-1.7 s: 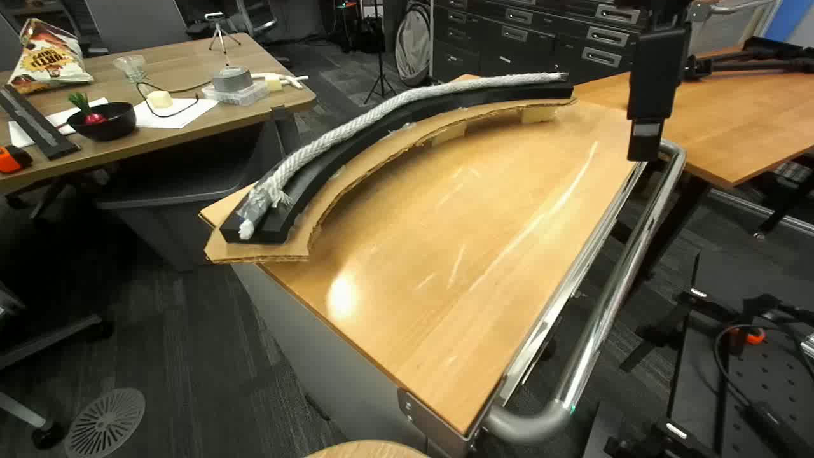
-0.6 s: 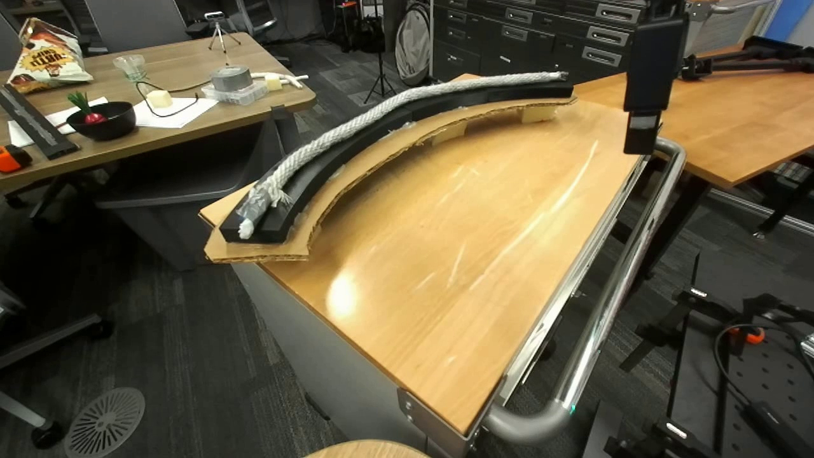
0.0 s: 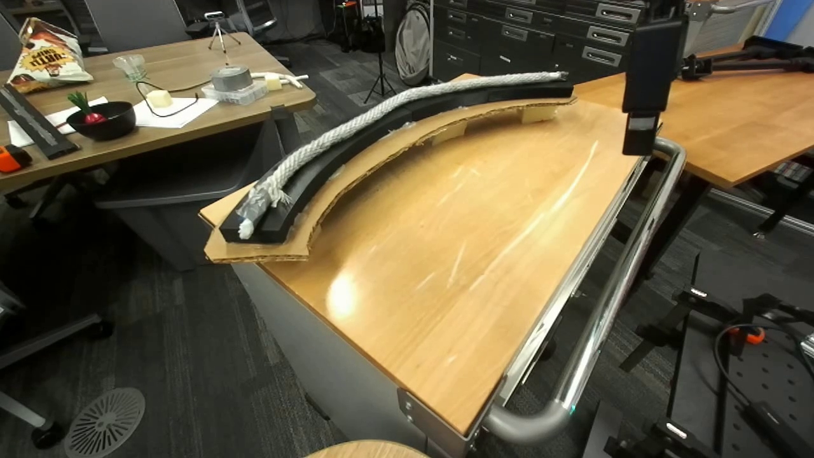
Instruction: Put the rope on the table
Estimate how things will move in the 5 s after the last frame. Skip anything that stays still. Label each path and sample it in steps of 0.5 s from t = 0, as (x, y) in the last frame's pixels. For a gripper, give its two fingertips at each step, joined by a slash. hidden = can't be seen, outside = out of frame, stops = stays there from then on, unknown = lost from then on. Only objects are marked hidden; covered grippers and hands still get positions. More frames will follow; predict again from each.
gripper: (644, 118)/(636, 153) (570, 45)/(527, 64) outside outside outside/(533, 9) (556, 3)/(547, 24) (616, 5)/(591, 11) (643, 15)/(619, 29) outside outside outside

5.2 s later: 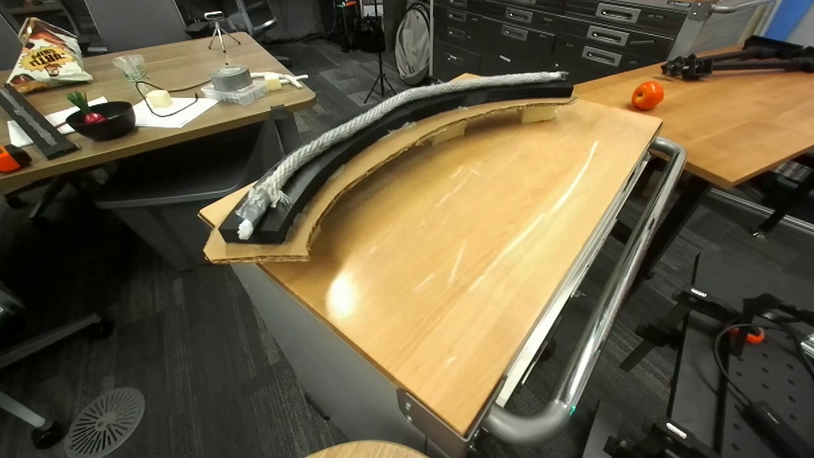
gripper: outside outside outside/(555, 18) (544, 29)/(517, 53) (556, 49)/(539, 74) (561, 49)/(555, 73) (535, 58)/(542, 83) (541, 63)/(546, 87) (544, 77)/(545, 91) (544, 77)/(544, 85) (544, 68)/(544, 81)

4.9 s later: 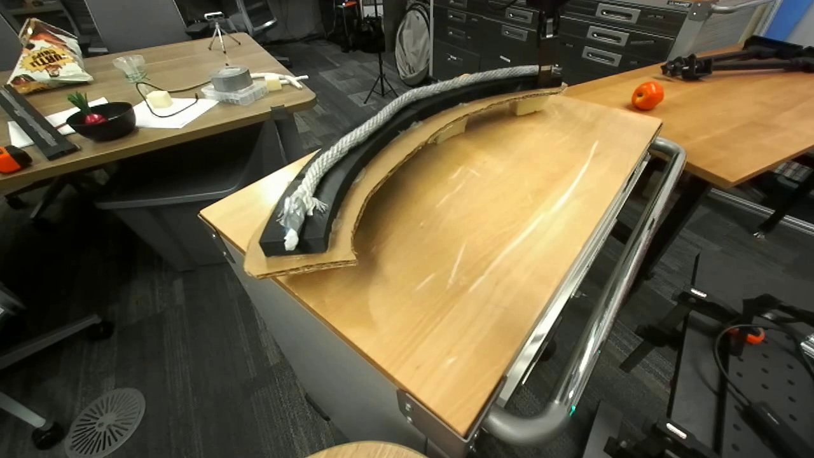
gripper: (543, 73)/(544, 82) (542, 55)/(543, 78) (542, 66)/(543, 76) (543, 71)/(543, 74) (568, 79)/(567, 82) (606, 89)/(601, 96) (611, 40)/(589, 69) (572, 19)/(558, 58) (575, 26)/(563, 65) (571, 44)/(562, 79) (564, 64)/(561, 77)

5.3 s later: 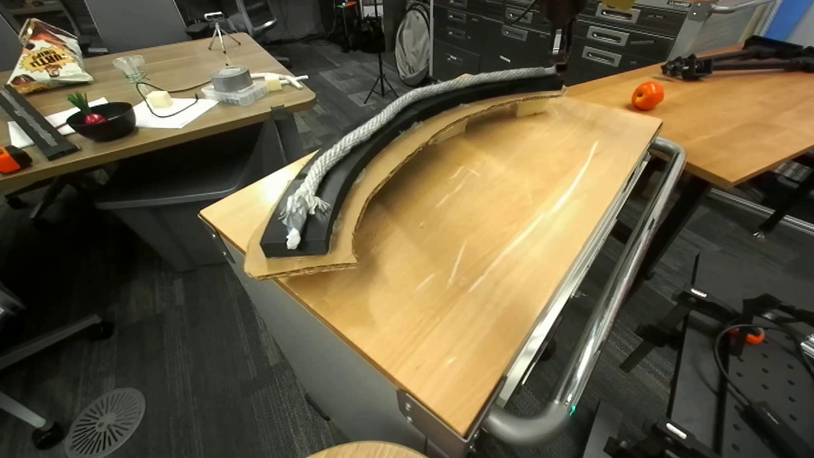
gripper: (562, 68)/(561, 71) (559, 67)/(558, 71) (612, 70)/(610, 75) (621, 63)/(609, 84) (623, 28)/(616, 70) outside/(622, 26) (589, 3)/(599, 36) (561, 3)/(575, 33) (556, 23)/(568, 51) (547, 40)/(558, 63) (540, 54)/(550, 69)

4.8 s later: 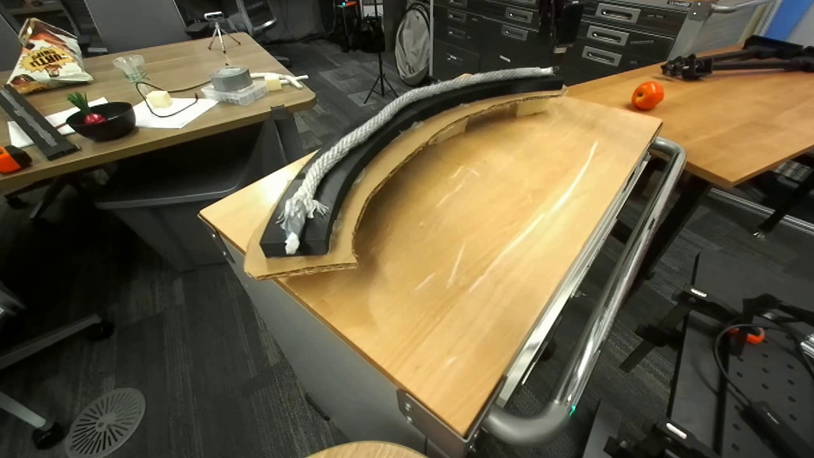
white braided rope: (387, 113) (387, 113) (387, 113) (387, 112) (391, 109) (399, 110) stops
gripper: (542, 47)/(553, 67) (539, 60)/(547, 72) (538, 68)/(545, 77) (540, 74)/(541, 75) (556, 64)/(558, 65) (599, 76)/(601, 77) (599, 134)/(600, 136) (575, 112)/(576, 125) (589, 78)/(614, 104) (607, 53)/(653, 78) (589, 49)/(639, 75)

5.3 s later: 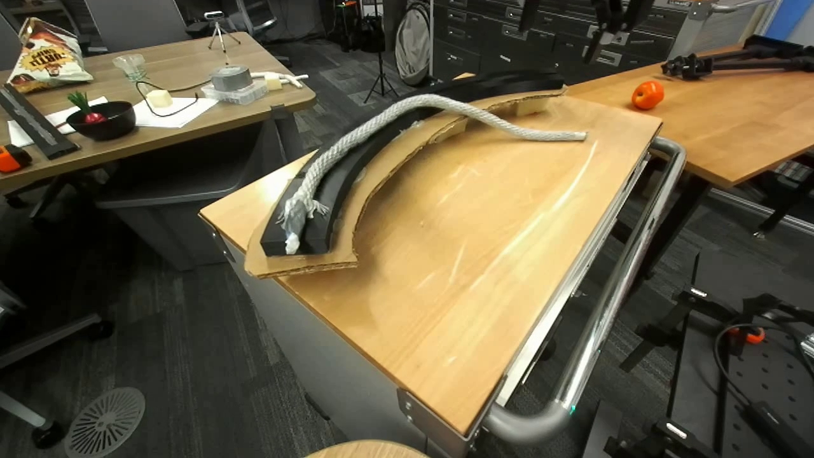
white braided rope: (402, 113) (402, 113) (402, 113) (402, 113) (402, 113) (402, 113) (402, 113) (402, 113) (403, 113) (411, 114) (418, 114)
gripper: (527, 33)/(587, 62) (502, 21)/(573, 52) (497, 41)/(565, 68) (412, 54)/(476, 76) (358, 84)/(424, 99) (367, 114)/(429, 125) (335, 137)/(374, 143) (276, 139)/(349, 150) (272, 187)/(313, 192) (297, 191)/(304, 192) (300, 182)/(307, 182)

